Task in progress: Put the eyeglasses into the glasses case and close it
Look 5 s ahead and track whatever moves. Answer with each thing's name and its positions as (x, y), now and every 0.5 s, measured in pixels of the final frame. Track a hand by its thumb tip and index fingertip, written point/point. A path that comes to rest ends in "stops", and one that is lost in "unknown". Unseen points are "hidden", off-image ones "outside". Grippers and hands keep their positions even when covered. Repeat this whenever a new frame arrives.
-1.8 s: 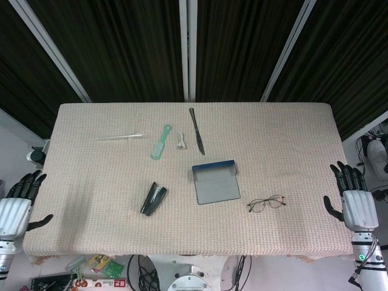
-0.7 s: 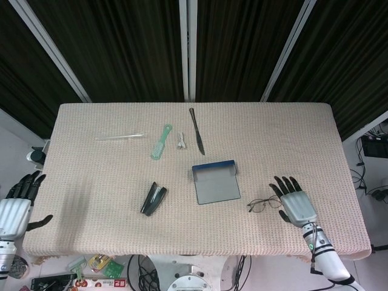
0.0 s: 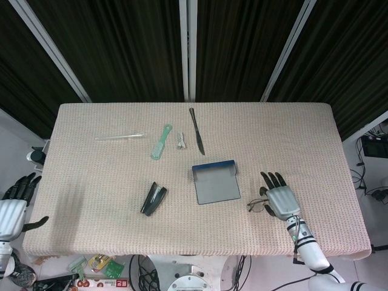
thin-framed eyeglasses: (267, 204) (267, 204) (267, 204) (267, 202) (253, 198) (232, 190) (216, 182) (212, 177) stops
left robot hand: (48, 217)/(41, 176) (48, 217)/(41, 176) (48, 217)/(41, 177) (48, 218)/(40, 178) (47, 219)/(39, 179) (44, 219)/(36, 179) (42, 220)/(33, 179) stops
right robot hand: (266, 206)/(261, 194) (265, 202)/(263, 197) (265, 201)/(264, 198) (265, 199)/(265, 197) (253, 196)/(252, 194) (231, 189)/(231, 187) (216, 181)/(216, 179) (213, 177)/(212, 174) (211, 177)/(211, 174) (213, 176)/(210, 171) (214, 177)/(207, 159)

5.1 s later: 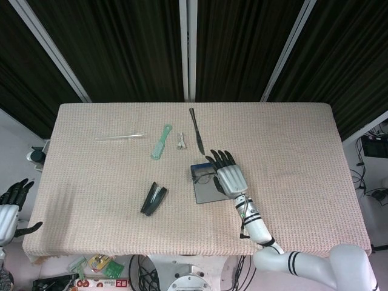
left robot hand: (42, 222)/(34, 182) (43, 222)/(35, 181) (42, 222)/(34, 182) (40, 222)/(31, 182) (38, 222)/(29, 182) (37, 223)/(27, 182) (35, 223)/(25, 182) (35, 224)/(24, 183) (37, 224)/(27, 184) (37, 224)/(27, 183) (35, 225)/(24, 184)
right robot hand: (215, 177)/(206, 156) (222, 184)/(212, 172) (223, 186)/(213, 176) (221, 185)/(210, 174) (219, 184)/(210, 172) (217, 183)/(207, 171) (214, 183)/(204, 170) (215, 184)/(206, 168) (227, 192)/(216, 169) (228, 198)/(216, 171) (226, 197)/(213, 170)

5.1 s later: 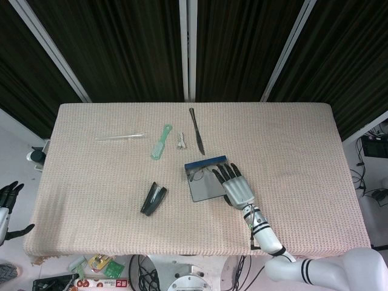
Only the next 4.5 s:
thin-framed eyeglasses: (205, 172) (201, 168) (201, 167) (204, 176) (219, 189) hidden hidden hidden hidden hidden
blue folding glasses case: (209, 178) (205, 172) (204, 171) (206, 176) (220, 187) (220, 188) (216, 186) stops
left robot hand: (34, 225)/(24, 184) (33, 226)/(23, 185) (34, 226)/(24, 185) (35, 226)/(25, 186) (35, 226)/(25, 185) (37, 226)/(28, 185) (37, 227)/(28, 186) (37, 227)/(29, 186) (40, 225)/(31, 184) (43, 222)/(35, 181)
right robot hand: (225, 196)/(213, 170) (219, 189)/(207, 167) (216, 187)/(210, 176) (219, 185)/(216, 180) (235, 190)/(233, 186) (231, 185)/(229, 180) (224, 183)/(215, 172) (227, 186)/(216, 156) (260, 179)/(256, 151) (326, 192)/(326, 160)

